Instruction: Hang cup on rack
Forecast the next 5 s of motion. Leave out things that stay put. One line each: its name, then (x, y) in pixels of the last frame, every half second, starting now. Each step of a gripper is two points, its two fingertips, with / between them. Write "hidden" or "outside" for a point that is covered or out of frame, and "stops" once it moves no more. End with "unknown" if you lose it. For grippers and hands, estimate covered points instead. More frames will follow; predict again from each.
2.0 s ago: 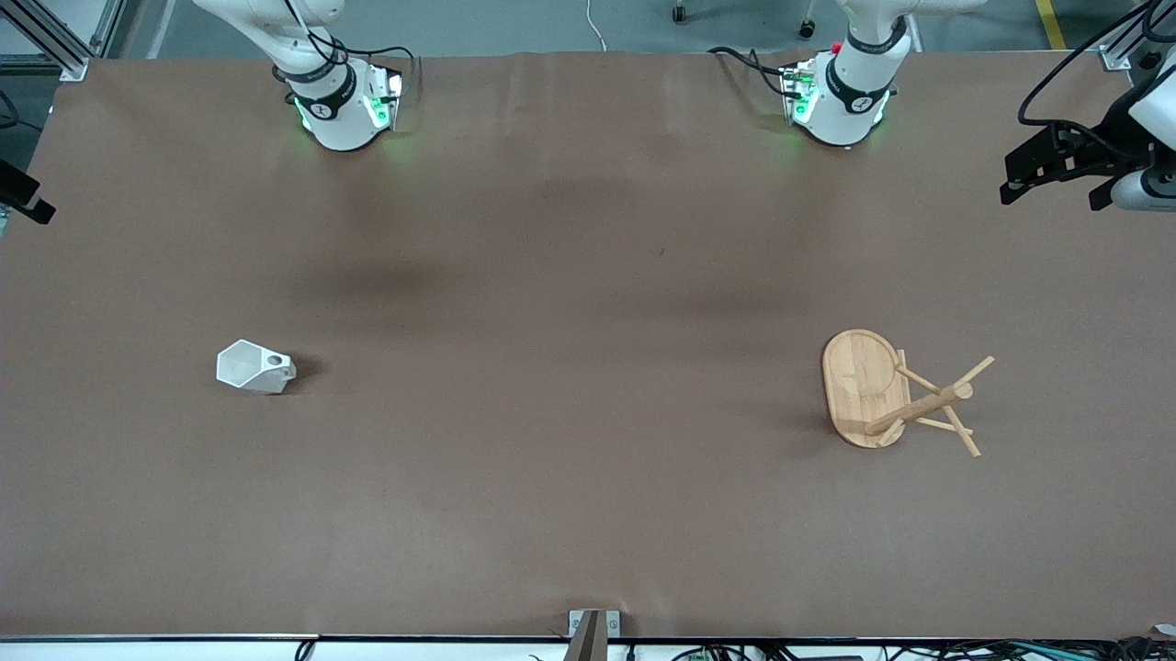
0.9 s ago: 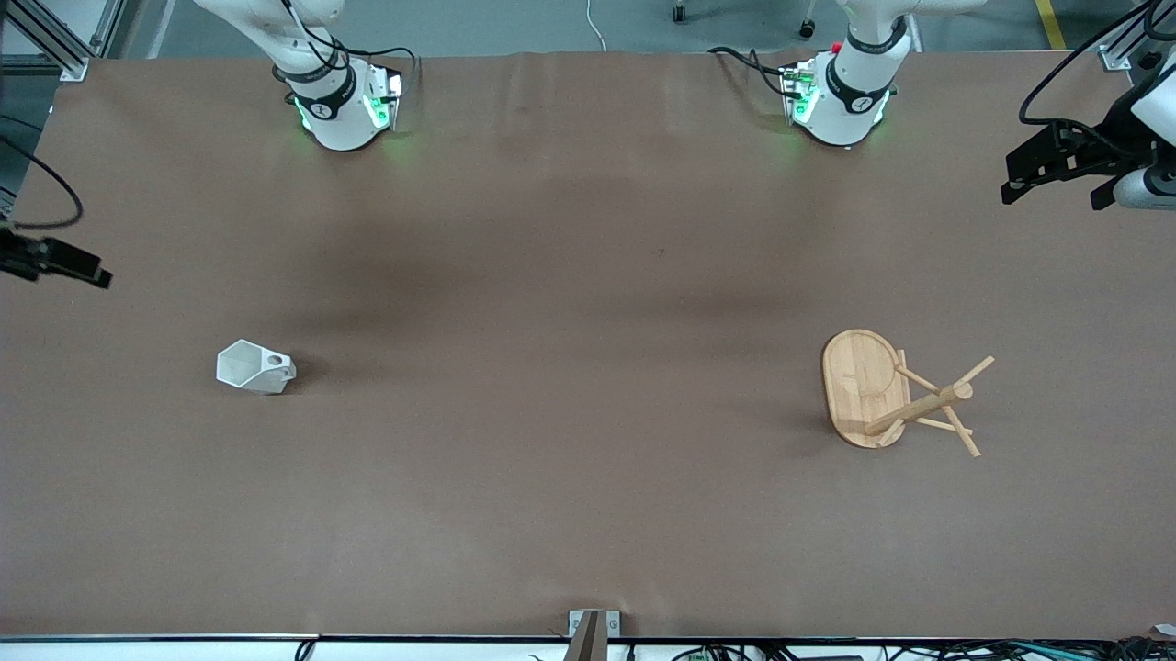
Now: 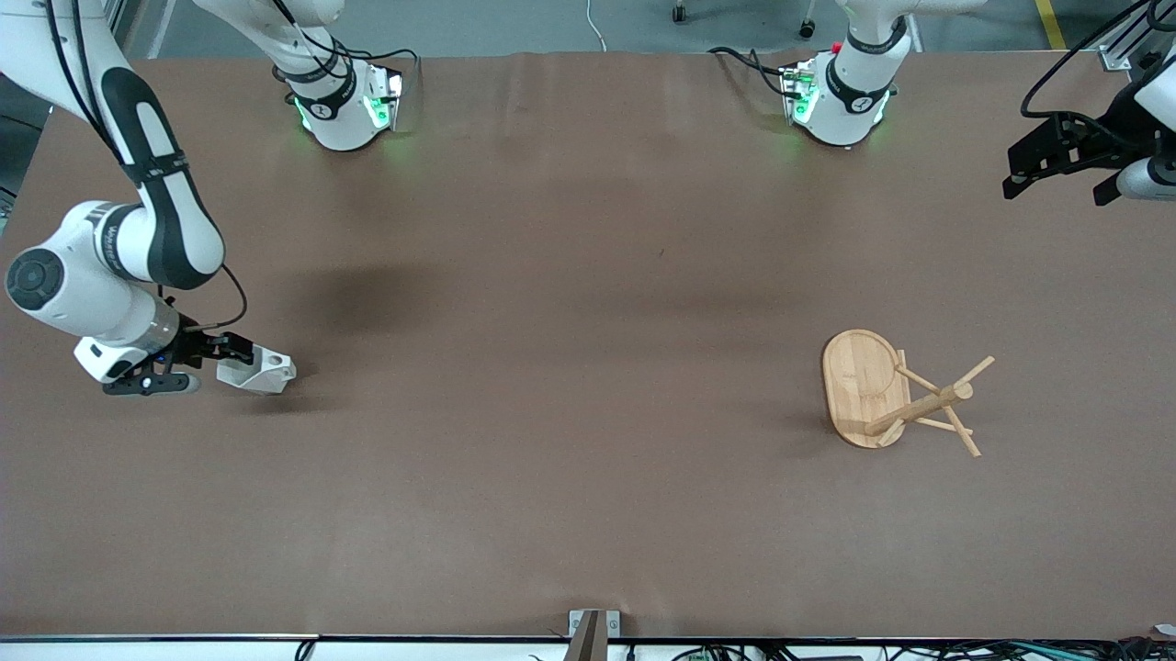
white faceted cup: (255, 367) (255, 367) (254, 369) (309, 348) (366, 327) (497, 295) (603, 264) (650, 243) (660, 234) (671, 225) (675, 221)
robot's left gripper: (1010, 191)/(1094, 197) (1013, 188)/(1097, 194) (1013, 188)/(1097, 194) (1013, 188)/(1097, 194) (1009, 186)/(1093, 197) (970, 178)/(1050, 204) (897, 146)/(955, 195) (814, 144)/(858, 199) (755, 158)/(789, 216) (724, 176)/(755, 235) (704, 179)/(732, 238)
robot's right gripper: (196, 362)/(244, 359) (214, 372)/(244, 368) (227, 374)/(233, 373) (232, 364)/(234, 363) (334, 334)/(335, 333) (489, 300)/(490, 299) (606, 273)/(607, 272) (643, 250)/(644, 249) (659, 231)/(660, 231) stops

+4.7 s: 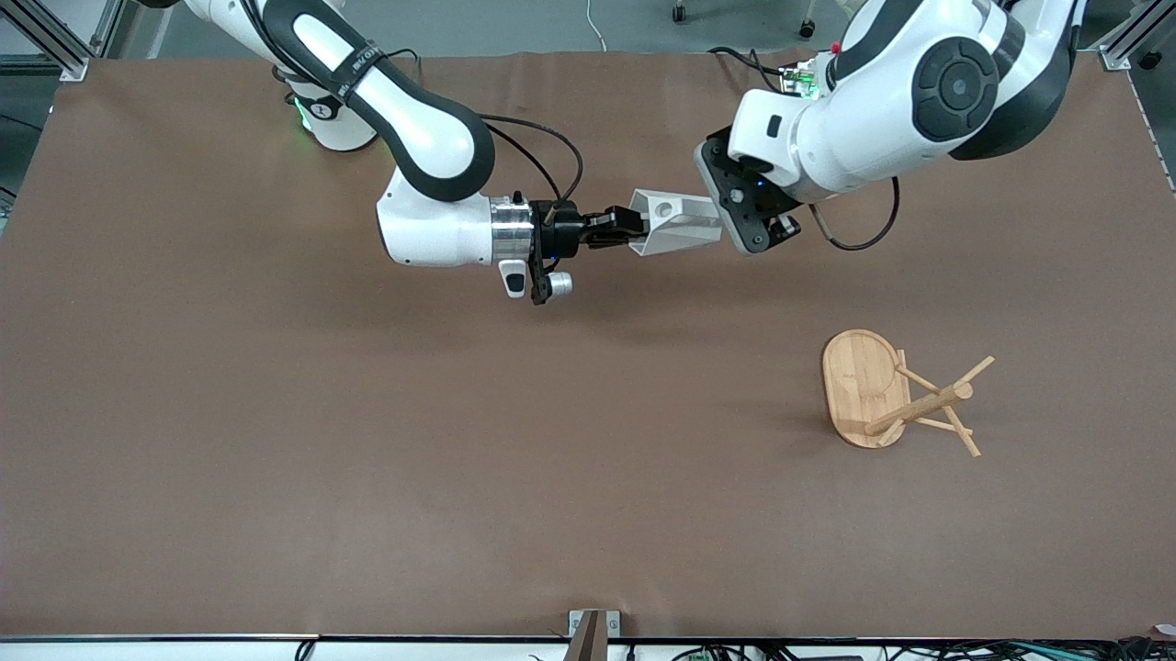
white faceted cup: (674, 222) (675, 220) (676, 219) (677, 218) (676, 219) (676, 222) (681, 234) (700, 250) (760, 280) (836, 337) (847, 365)
robot's left gripper: (711, 169)/(740, 229) (702, 186)/(730, 245) (692, 188)/(719, 247) (689, 185)/(714, 243) (690, 190)/(711, 240) (693, 193)/(712, 240) (695, 199)/(713, 242) (720, 213)/(740, 254) (767, 232)/(793, 268) (832, 294)/(869, 317) (830, 329)/(867, 343)
robot's right gripper: (665, 227)/(666, 226) (665, 227)/(666, 226) (668, 224)/(669, 223) (669, 221)/(670, 221) (668, 223)/(669, 222) (668, 226)/(669, 225) (661, 231)/(673, 225) (612, 275)/(632, 267) (486, 360)/(514, 348) (297, 410)/(343, 398) (127, 404)/(193, 392)

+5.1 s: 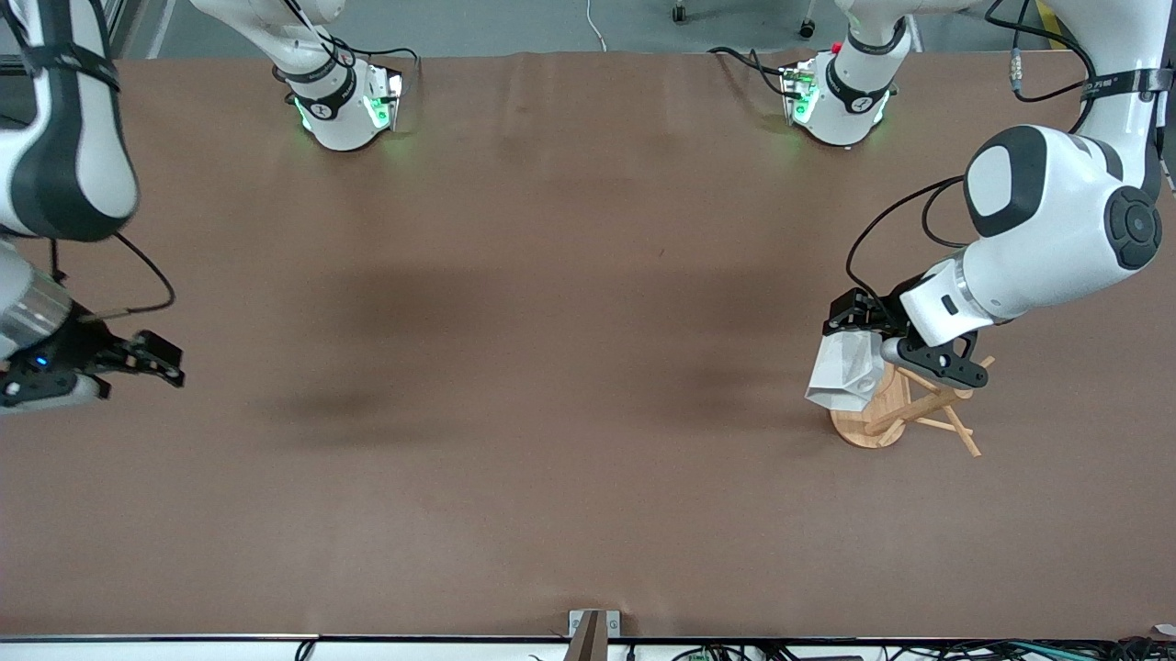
white faceted cup: (847, 369) (850, 366) (853, 363) (865, 358) (883, 354) (891, 359) (888, 373) (880, 387) stops
robot's left gripper: (830, 329)/(866, 344) (831, 330)/(866, 344) (835, 327)/(870, 341) (868, 314)/(904, 331) (872, 313)/(907, 330) (883, 321)/(918, 336) (881, 302)/(927, 322) (905, 295)/(954, 313) (963, 288)/(1014, 298) (953, 266)/(1021, 269) (992, 203)/(1074, 203)
robot's right gripper: (107, 391)/(176, 381) (43, 304)/(116, 306) outside/(37, 237) outside/(23, 235) outside/(24, 237) outside/(20, 241) stops

